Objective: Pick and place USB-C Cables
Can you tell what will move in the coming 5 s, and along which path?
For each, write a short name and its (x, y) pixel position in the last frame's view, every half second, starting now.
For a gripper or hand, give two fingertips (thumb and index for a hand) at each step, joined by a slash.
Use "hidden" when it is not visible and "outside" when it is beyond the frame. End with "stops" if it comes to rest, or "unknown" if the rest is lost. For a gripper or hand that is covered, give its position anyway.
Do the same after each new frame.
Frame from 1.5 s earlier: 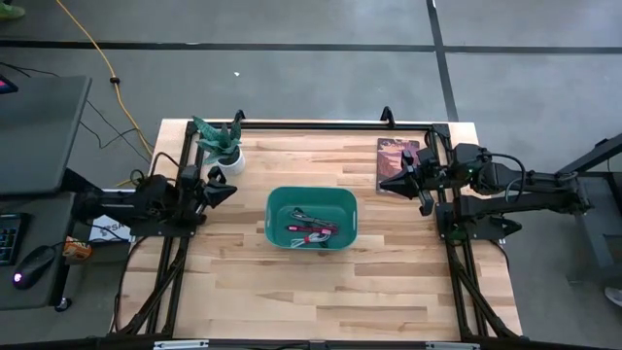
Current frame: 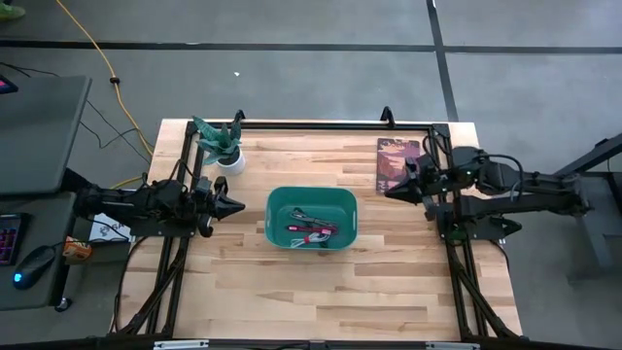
robot's right gripper: (384, 194)/(384, 194) (412, 190)/(412, 190) (407, 188)/(407, 188) (400, 201)/(400, 201) (395, 210)/(395, 210) stops

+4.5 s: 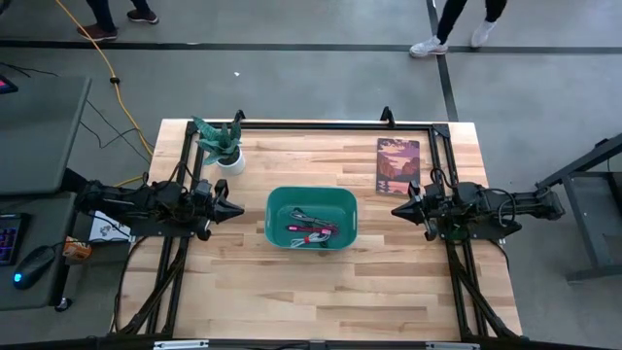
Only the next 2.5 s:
human hand: outside outside (1, 264)/(14, 252) (9, 266)/(29, 245) (12, 269)/(35, 249) (12, 269)/(36, 249)

